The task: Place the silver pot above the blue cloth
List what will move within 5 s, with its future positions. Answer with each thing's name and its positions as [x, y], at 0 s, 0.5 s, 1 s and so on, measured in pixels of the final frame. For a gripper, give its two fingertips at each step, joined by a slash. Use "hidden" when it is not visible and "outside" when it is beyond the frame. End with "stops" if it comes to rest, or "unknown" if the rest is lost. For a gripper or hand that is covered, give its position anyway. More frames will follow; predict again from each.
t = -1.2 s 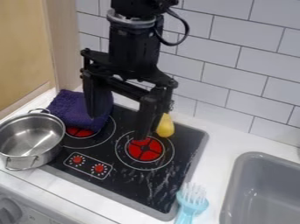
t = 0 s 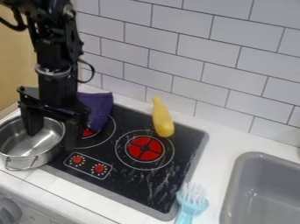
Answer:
silver pot: [30, 140] [30, 140] [24, 141] [10, 142] [15, 119] [28, 95] [59, 90] [69, 95] [71, 96] [73, 97] [75, 98]
black robot gripper: [32, 135]/[70, 149] [39, 149]/[72, 162] [44, 155]/[63, 163] [37, 155]/[48, 162] [42, 132]/[51, 138] [54, 107]/[63, 112] [81, 102]/[88, 106] [89, 109]/[96, 112] [81, 103]/[96, 110] [71, 96]/[96, 107] [61, 89]/[96, 104]

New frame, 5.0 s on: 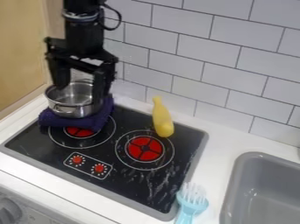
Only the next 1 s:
black robot gripper: [61, 89]/[96, 104] [42, 108]/[86, 122] [0, 116]/[52, 132]

